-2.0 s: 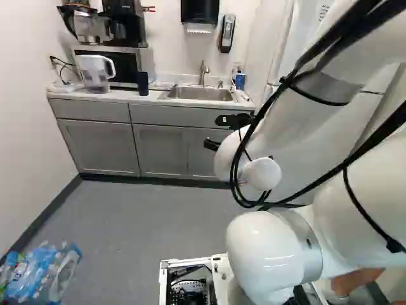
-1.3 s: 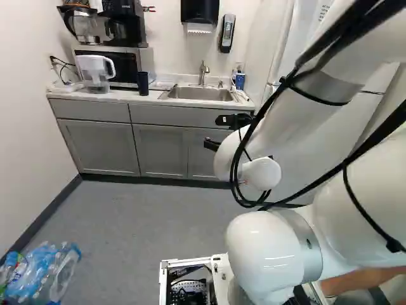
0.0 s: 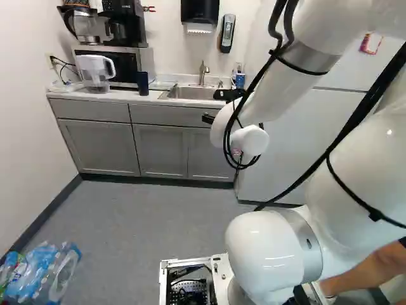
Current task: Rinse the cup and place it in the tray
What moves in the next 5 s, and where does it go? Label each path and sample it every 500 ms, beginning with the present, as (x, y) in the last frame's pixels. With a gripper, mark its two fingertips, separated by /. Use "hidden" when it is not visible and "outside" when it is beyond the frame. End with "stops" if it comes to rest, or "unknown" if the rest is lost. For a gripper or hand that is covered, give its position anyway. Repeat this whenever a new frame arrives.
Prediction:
black robot gripper: (204, 116)/(244, 118) (203, 108)/(242, 111) (202, 100)/(241, 102) (202, 93)/(240, 95) (202, 86)/(239, 88) (202, 80)/(239, 83) (202, 75)/(239, 78) (202, 70)/(239, 72) (202, 65)/(239, 67) (202, 62)/(239, 64) (202, 60)/(239, 62)

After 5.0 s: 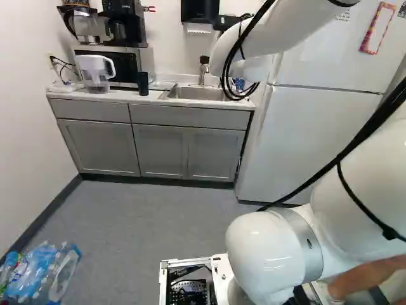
dark blue cup: (143, 83) (143, 83) (144, 84) (142, 86) (140, 87) (138, 89) (136, 91) (132, 93) (126, 96) (129, 99) (131, 101)

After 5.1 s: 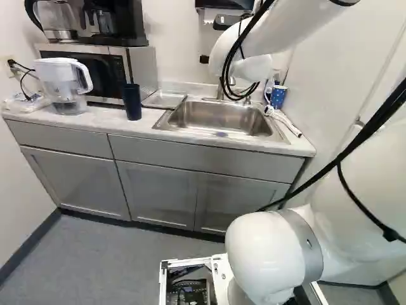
black robot gripper: (202, 60)/(239, 62) (202, 60)/(239, 62) (202, 60)/(239, 62) (203, 61)/(238, 64) (202, 63)/(235, 66) (201, 65)/(232, 68) (201, 68)/(229, 70) (200, 68)/(227, 71) (199, 67)/(226, 69) (199, 64)/(226, 67) (200, 62)/(226, 64)

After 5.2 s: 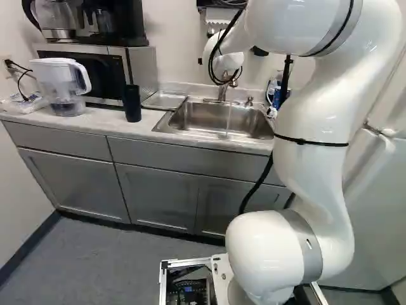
black robot gripper: (200, 61)/(226, 64) (201, 62)/(230, 64) (202, 63)/(234, 65) (205, 64)/(238, 67) (209, 70)/(245, 73) (212, 85)/(247, 89) (213, 102)/(246, 106) (211, 106)/(245, 111) (205, 107)/(237, 111) (194, 108)/(227, 110) (183, 109)/(216, 110)

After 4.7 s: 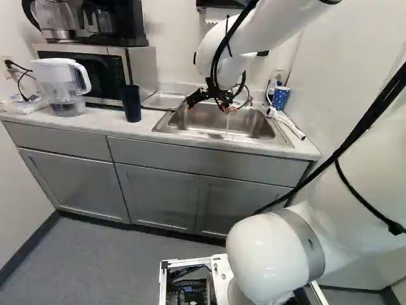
black robot gripper: (189, 108)/(223, 110) (179, 110)/(212, 110) (168, 110)/(202, 109) (157, 110)/(190, 108) (145, 111)/(178, 108) (133, 112)/(166, 108) (122, 112)/(156, 109) (116, 108)/(150, 107) (113, 104)/(147, 104) (111, 101)/(145, 102) (111, 100)/(145, 101)

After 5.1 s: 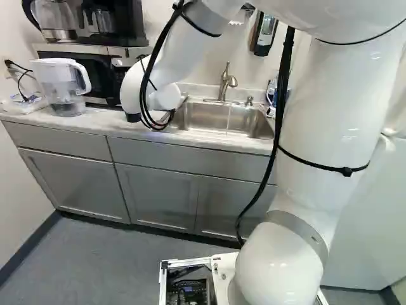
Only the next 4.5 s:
dark blue cup: (131, 104) (131, 104) (131, 104) (132, 103) (133, 102) (138, 99) (149, 94) (160, 90) (171, 90) (180, 91)
black robot gripper: (111, 100)/(145, 101) (113, 101)/(145, 102) (115, 102)/(145, 103) (118, 103)/(144, 103) (121, 103)/(144, 104) (128, 101)/(148, 102) (139, 96)/(159, 97) (151, 92)/(170, 92) (161, 92)/(181, 93) (170, 92)/(190, 93)

